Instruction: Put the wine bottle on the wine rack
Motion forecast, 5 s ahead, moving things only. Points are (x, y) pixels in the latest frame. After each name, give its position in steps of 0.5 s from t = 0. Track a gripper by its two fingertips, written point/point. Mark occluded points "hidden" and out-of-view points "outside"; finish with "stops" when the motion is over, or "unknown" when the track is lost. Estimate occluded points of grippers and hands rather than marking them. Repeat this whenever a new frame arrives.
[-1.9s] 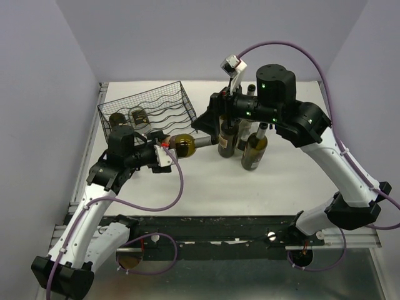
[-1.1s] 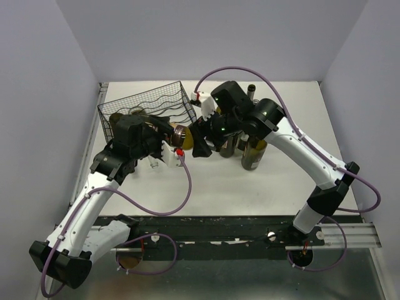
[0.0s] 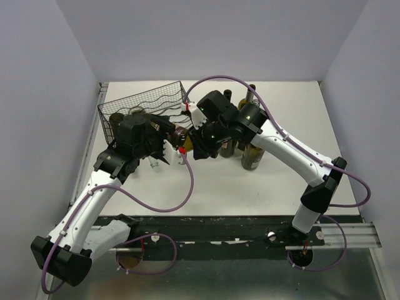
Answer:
wine bottle with tan and brown label: (179, 135) (180, 131) (181, 150) (181, 154) (181, 147) (175, 145) (167, 135) (161, 125) (160, 122) (162, 124) (162, 125)
robot's left gripper: (169, 118)/(167, 140) (165, 125)/(164, 147) (149, 115)/(168, 135) (148, 121)/(171, 132) (139, 120)/(163, 128) (134, 116)/(159, 124) (131, 121)/(157, 129) (130, 126)/(156, 134) (128, 128)/(153, 136) stops
robot's right gripper: (196, 156)/(201, 151) (198, 151)/(204, 147) (201, 176)/(207, 172) (195, 177)/(201, 174) (193, 170)/(199, 168) (184, 171)/(190, 169) (174, 163)/(180, 161) (168, 153)/(174, 152) (168, 150)/(174, 148) (168, 148)/(175, 146) (165, 145)/(178, 141)

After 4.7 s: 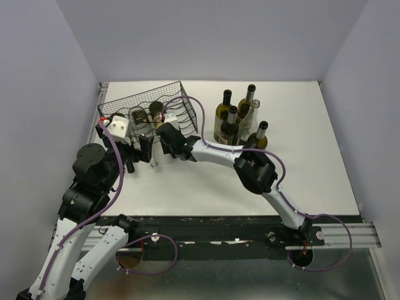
dark wine bottle with brown label: (228, 136) (228, 136) (228, 136) (228, 136) (228, 136) (225, 135) (210, 135) (192, 138) (183, 139) stops
robot's left gripper: (127, 128)/(153, 136) (126, 129)/(152, 137) (123, 124)/(150, 134) (126, 120)/(153, 133) (128, 119)/(155, 132) (129, 120)/(155, 133) (156, 132)/(175, 147) (173, 146)/(188, 162) (174, 147)/(188, 162) (174, 146)/(187, 161) (170, 137)/(182, 156)
robot's right gripper: (166, 145)/(175, 142) (163, 142)/(179, 136) (174, 110)/(196, 105) (215, 98)/(240, 97) (225, 110)/(243, 110) (228, 113)/(236, 113) (213, 107)/(221, 107) (197, 113)/(203, 113) (190, 113)/(196, 113) (191, 112)/(196, 111) (194, 115)/(208, 110)

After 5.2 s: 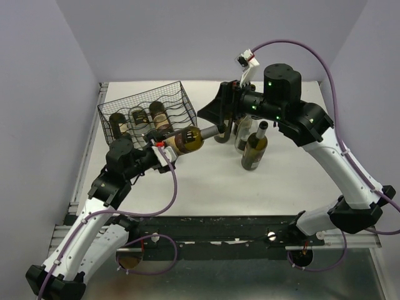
dark wine bottle with brown label: (186, 141) (190, 139) (193, 137) (194, 137) (195, 138) (195, 140) (195, 143) (197, 145) (195, 141) (190, 133) (184, 125)
robot's left gripper: (168, 134)/(179, 154) (171, 120)/(175, 140) (175, 112)/(177, 132) (178, 114)/(178, 134) (177, 116)/(177, 136) (172, 122)/(175, 143) (162, 129)/(173, 150) (159, 126)/(180, 138) (157, 126)/(178, 136) (154, 128)/(176, 138) (150, 130)/(172, 139)
robot's right gripper: (198, 113)/(214, 106) (208, 131)/(222, 118) (212, 148)/(222, 136) (208, 156)/(214, 147) (210, 157)/(214, 151) (211, 159)/(216, 154) (214, 166)/(219, 162) (209, 165)/(215, 162) (206, 161)/(212, 159) (196, 157)/(202, 155) (189, 147)/(195, 145)

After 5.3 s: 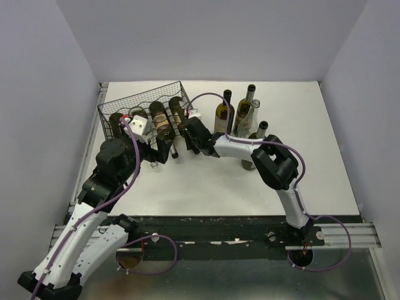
olive green wine bottle: (254, 149) (254, 149) (254, 149) (254, 149) (254, 149) (254, 149) (254, 149) (252, 149) (221, 143) (199, 154) (195, 152)
robot's left gripper: (149, 131)/(171, 140) (148, 131)/(170, 139) (146, 131)/(169, 139) (139, 128)/(163, 136) (143, 125)/(167, 135) (158, 118)/(179, 129) (159, 118)/(180, 128) (159, 122)/(180, 132) (177, 140)/(192, 154) (192, 150)/(201, 167) (194, 156)/(201, 171)
robot's right gripper: (187, 142)/(193, 141) (187, 140)/(193, 137) (183, 138)/(195, 134) (182, 121)/(198, 116) (220, 93)/(246, 92) (252, 119)/(277, 121) (259, 124)/(273, 125) (254, 122)/(262, 122) (229, 114)/(235, 114) (211, 118)/(217, 118) (206, 118)/(211, 117)

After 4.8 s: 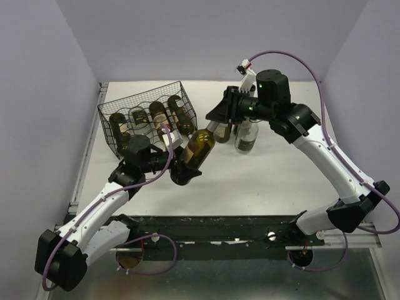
olive green wine bottle: (195, 154) (194, 149) (195, 152) (192, 145) (191, 141) (191, 141) (193, 116) (187, 102) (181, 108) (178, 105) (178, 104)
robot's left gripper: (195, 156)/(202, 171) (188, 149)/(197, 166) (178, 141)/(182, 163) (175, 130)/(175, 151) (177, 124)/(175, 145) (175, 125)/(173, 145) (168, 119)/(170, 142) (149, 118)/(169, 137) (146, 123)/(170, 133) (148, 124)/(171, 133) (144, 125)/(168, 133)
robot's right gripper: (207, 116)/(212, 116) (204, 119)/(212, 117) (207, 124)/(221, 115) (211, 150)/(222, 136) (204, 161)/(211, 152) (206, 160)/(210, 155) (208, 142)/(214, 139) (196, 129)/(203, 127) (188, 133)/(194, 132) (183, 127)/(189, 125) (183, 128)/(192, 126)

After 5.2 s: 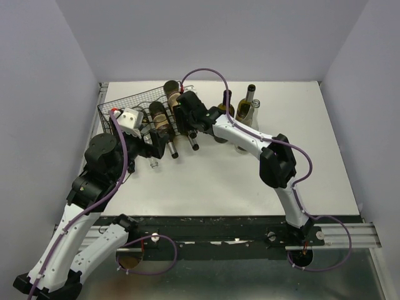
clear glass bottle: (248, 131) (248, 131) (248, 131) (248, 131) (243, 134) (233, 140) (217, 147) (205, 154) stops
robot's left gripper: (144, 125)/(167, 133) (140, 125)/(164, 133) (138, 120)/(163, 129) (142, 118)/(167, 126) (142, 119)/(167, 127) (155, 123)/(177, 132) (187, 144)/(200, 159) (196, 150)/(210, 163) (198, 148)/(211, 163) (204, 140)/(215, 159) (211, 140)/(220, 160)
robot's right gripper: (179, 126)/(193, 122) (180, 109)/(198, 105) (213, 88)/(238, 85) (243, 100)/(266, 100) (249, 107)/(257, 107) (241, 113)/(249, 113) (223, 122)/(230, 120) (215, 126)/(220, 125) (213, 128)/(218, 125) (213, 126)/(215, 121) (212, 127)/(213, 121)

